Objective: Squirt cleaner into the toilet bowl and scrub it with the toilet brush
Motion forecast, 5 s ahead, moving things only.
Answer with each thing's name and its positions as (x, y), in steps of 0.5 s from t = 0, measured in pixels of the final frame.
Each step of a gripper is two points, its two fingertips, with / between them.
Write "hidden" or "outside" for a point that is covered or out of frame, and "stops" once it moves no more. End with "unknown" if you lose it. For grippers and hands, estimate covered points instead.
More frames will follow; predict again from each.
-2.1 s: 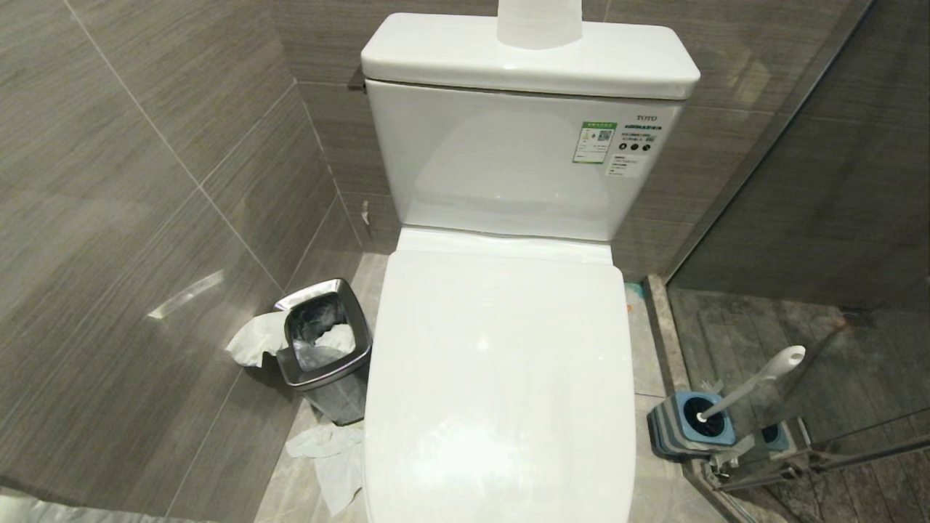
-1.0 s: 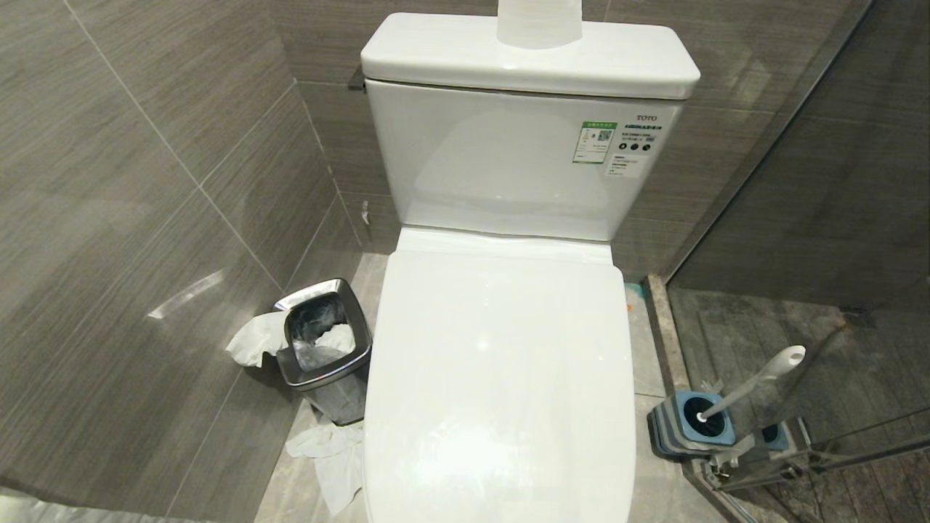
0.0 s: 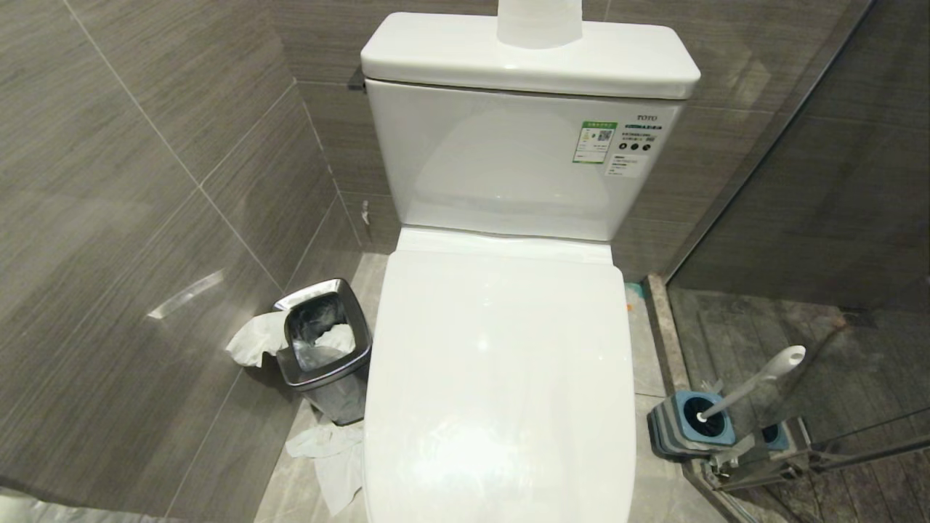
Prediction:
robot's left gripper: outside (25, 350)/(28, 351) (85, 324)/(88, 325) (154, 293)/(157, 294) (195, 311)/(197, 312) (231, 318)/(233, 319) (268, 321)/(269, 322) (289, 326)/(290, 326) (315, 326)/(316, 326) (313, 311)/(314, 311) (317, 335)/(318, 334)

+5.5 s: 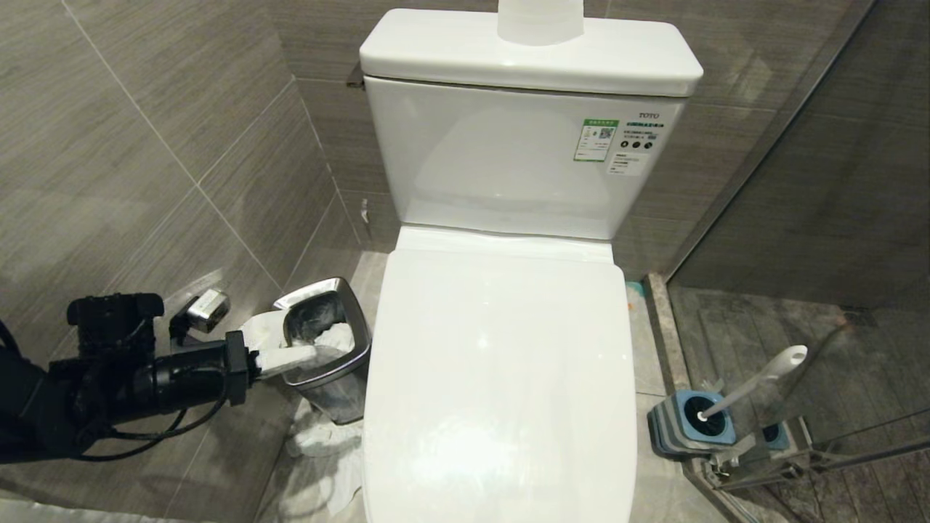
robot's left gripper: (311, 356)/(311, 355) (321, 392)/(320, 392) (333, 410)/(333, 410) (331, 418)/(329, 408) (326, 419)/(321, 401) (328, 421)/(315, 406) (333, 430)/(328, 420) (339, 433)/(336, 425) stops

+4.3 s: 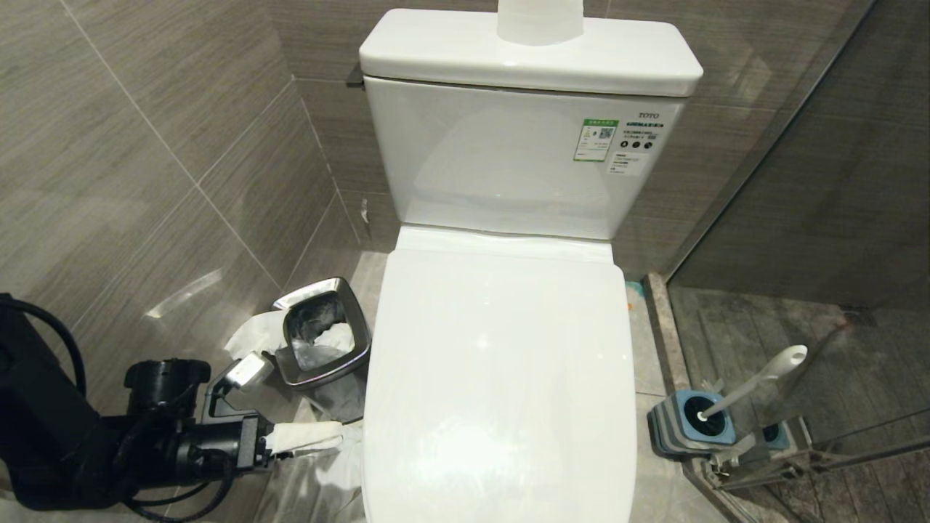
robot's left gripper: (339, 441)/(340, 434) (338, 437)/(338, 431) (335, 443)/(338, 436) (350, 456)/(359, 456) (353, 459)/(364, 460) (355, 462)/(366, 465) (361, 467)/(373, 473) (361, 465)/(375, 472) (368, 468)/(383, 483) (373, 489)/(388, 511) (377, 518)/outside

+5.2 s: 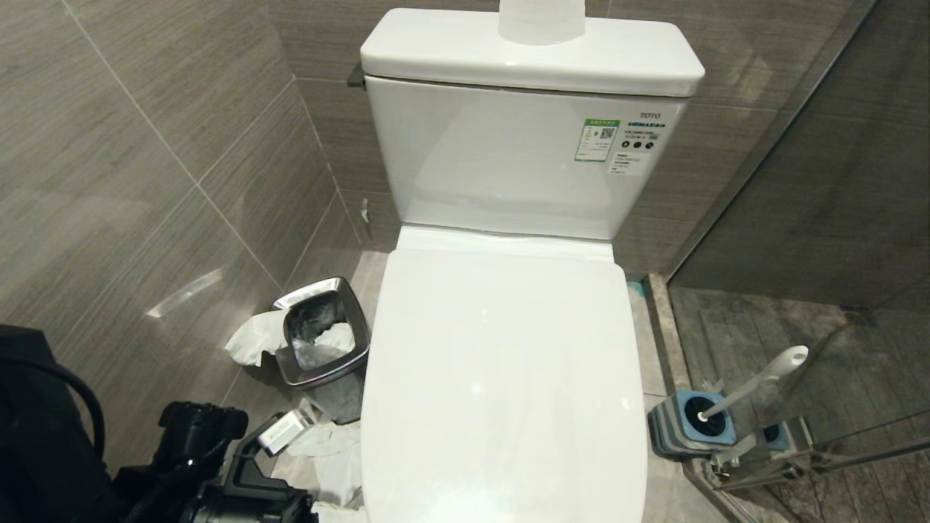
white toilet lid: (504, 400) (504, 400) (504, 401) (504, 401) (505, 401) (508, 401) (513, 398) (517, 390) (521, 380) (525, 361) (530, 315)
white toilet seat: hidden hidden hidden hidden hidden hidden (514, 413) (517, 407) (520, 400) (525, 383) (530, 340)
robot's left gripper: outside (382, 508)/outside (382, 482)/(377, 521) (371, 471)/(360, 513) (368, 477)/(355, 519) (378, 468)/(355, 516) (385, 416)/(358, 454) (381, 391)/(348, 417) (378, 375)/(337, 392) (371, 356)/(315, 341) (372, 315)/(311, 278)

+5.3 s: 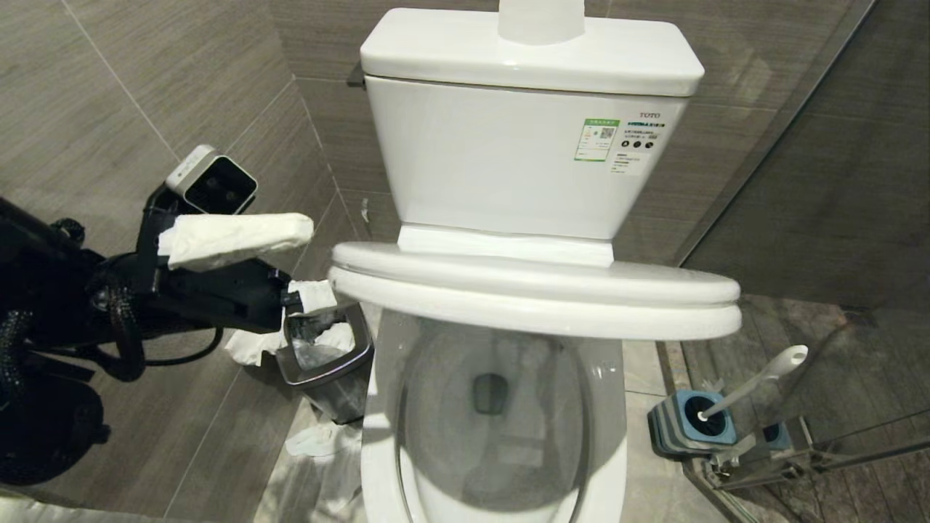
white toilet lid: (533, 275) (538, 188) (539, 132) (539, 118) (537, 105) (535, 99) (532, 99) stops
white toilet seat: (533, 301) (538, 208) (538, 149) (537, 132) (536, 120) (532, 114) (529, 114) stops
robot's left gripper: (372, 279)/(310, 222) (373, 210)/(302, 115) (370, 155)/(297, 50) (386, 162)/(335, 87) (393, 134)/(351, 51) (405, 140)/(383, 50) (414, 134)/(400, 50) (412, 140)/(407, 66) (414, 142)/(416, 74) (414, 144)/(416, 73) (405, 134)/(401, 46)

